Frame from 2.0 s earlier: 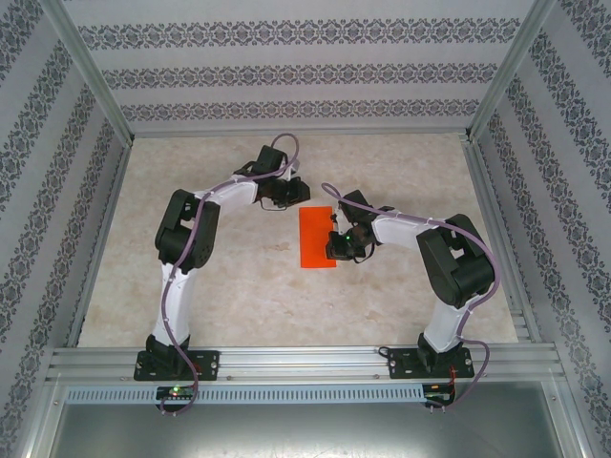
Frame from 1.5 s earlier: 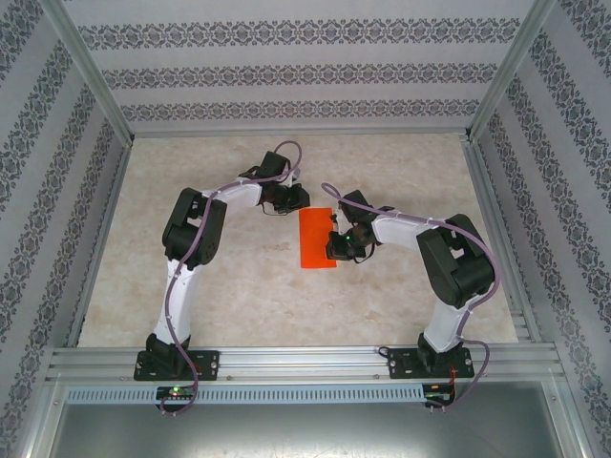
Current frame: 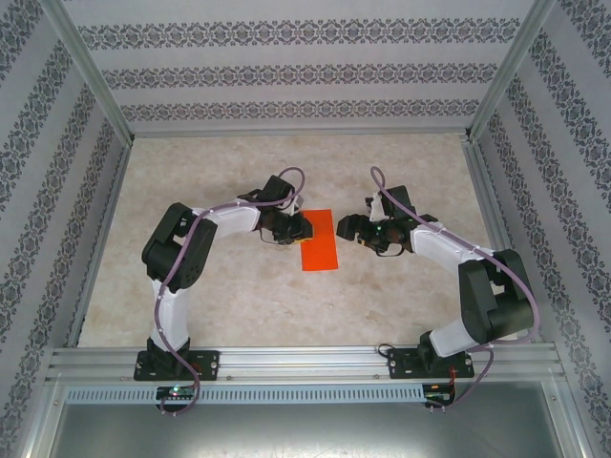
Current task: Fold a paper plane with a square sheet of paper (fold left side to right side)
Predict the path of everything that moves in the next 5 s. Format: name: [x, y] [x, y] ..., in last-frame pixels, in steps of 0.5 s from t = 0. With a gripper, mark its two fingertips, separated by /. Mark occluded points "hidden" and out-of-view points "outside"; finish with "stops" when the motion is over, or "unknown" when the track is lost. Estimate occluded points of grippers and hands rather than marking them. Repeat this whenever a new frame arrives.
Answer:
robot's left gripper: [307, 239]/[312, 238] [304, 242]/[309, 240] [304, 243]/[308, 242] [304, 244]/[307, 243] [304, 244]/[307, 243] [304, 244]/[307, 243] [304, 239]/[312, 237] [287, 223]/[302, 222] [293, 246]/[311, 253] [322, 252]/[344, 268] [321, 251]/[341, 269]
robot's right gripper: [338, 233]/[358, 241] [336, 241]/[351, 248] [332, 251]/[344, 256] [328, 257]/[340, 262] [328, 258]/[339, 263] [324, 252]/[334, 258] [326, 255]/[337, 262] [323, 250]/[334, 257] [322, 227]/[331, 235] [320, 222]/[329, 231] [319, 222]/[327, 231]

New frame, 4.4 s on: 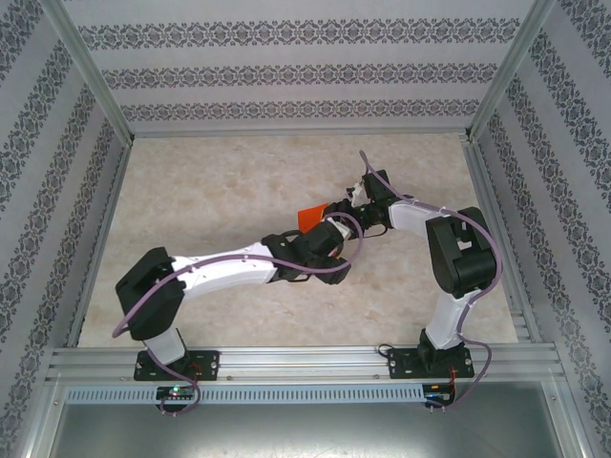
robot's left gripper: [321, 253]/[342, 268] [322, 252]/[343, 270] [326, 258]/[331, 262] [329, 262]/[329, 263] [320, 255]/[320, 256] [313, 249]/[313, 249] [303, 247]/[304, 247] [304, 243]/[305, 244] [304, 246]/[304, 246] stops
robot's right gripper: [320, 222]/[329, 231] [320, 222]/[328, 231] [319, 222]/[328, 231] [322, 224]/[332, 233] [347, 202]/[358, 210] [337, 255]/[338, 256] [336, 265]/[336, 265] stops

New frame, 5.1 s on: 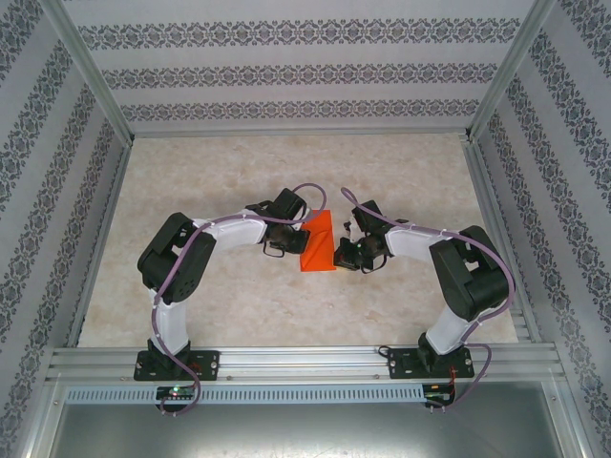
robot's right gripper: [336, 265]/[336, 265] [336, 265]/[336, 265] [336, 265]/[336, 265] [336, 265]/[336, 265] [336, 265]/[336, 265] [336, 265]/[336, 265] [336, 265]/[336, 265] [336, 264]/[336, 264] [325, 239]/[325, 239] [313, 240]/[313, 240] [317, 246]/[317, 246]

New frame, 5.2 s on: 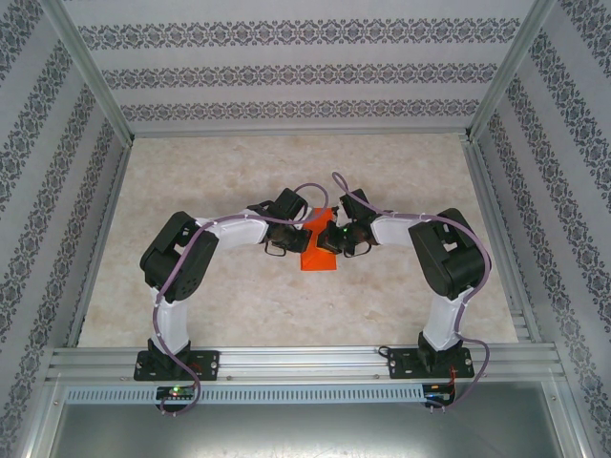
robot's left gripper: [304, 246]/[304, 246] [304, 244]/[306, 244] [301, 226]/[310, 229] [321, 262]/[326, 263] [317, 267]/[322, 267] [317, 265]/[322, 265] [317, 262]/[322, 263] [313, 262]/[318, 263] [310, 263]/[315, 264] stops

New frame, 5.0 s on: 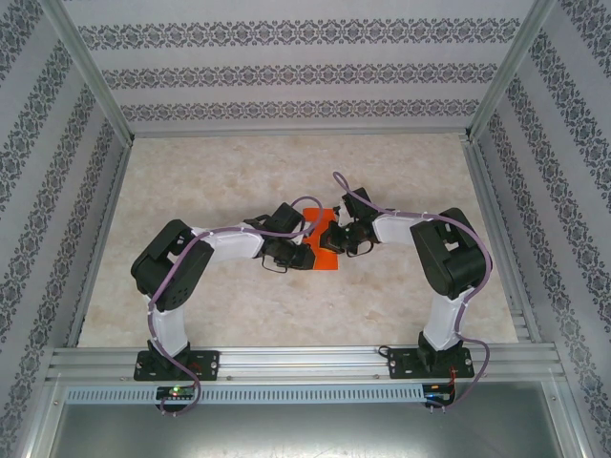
robot's right gripper: [321, 247]/[321, 247] [321, 249]/[321, 249] [321, 249]/[321, 249] [321, 249]/[321, 249] [322, 248]/[322, 248] [319, 240]/[319, 240] [313, 259]/[313, 259] [312, 258]/[312, 258] [308, 256]/[308, 256] [318, 255]/[318, 255] [333, 250]/[333, 250]

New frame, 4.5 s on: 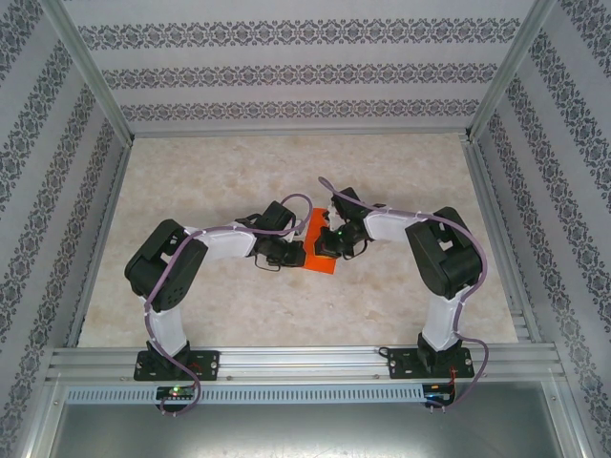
robot's left gripper: [301, 264]/[303, 264] [302, 262]/[304, 262] [303, 262]/[305, 262] [300, 262]/[302, 262] [301, 259]/[302, 259] [314, 257]/[315, 257] [313, 259]/[313, 259] [301, 260]/[302, 260] [290, 259]/[291, 259] [285, 242]/[293, 241] [305, 238]/[314, 236]
robot's right gripper: [318, 255]/[318, 255] [332, 250]/[332, 250] [355, 241]/[355, 241] [323, 246]/[323, 246] [326, 250]/[326, 250] [326, 250]/[326, 250] [326, 250]/[326, 250] [326, 251]/[326, 251] [326, 251]/[326, 251] [341, 220]/[354, 224] [347, 238]/[364, 247]

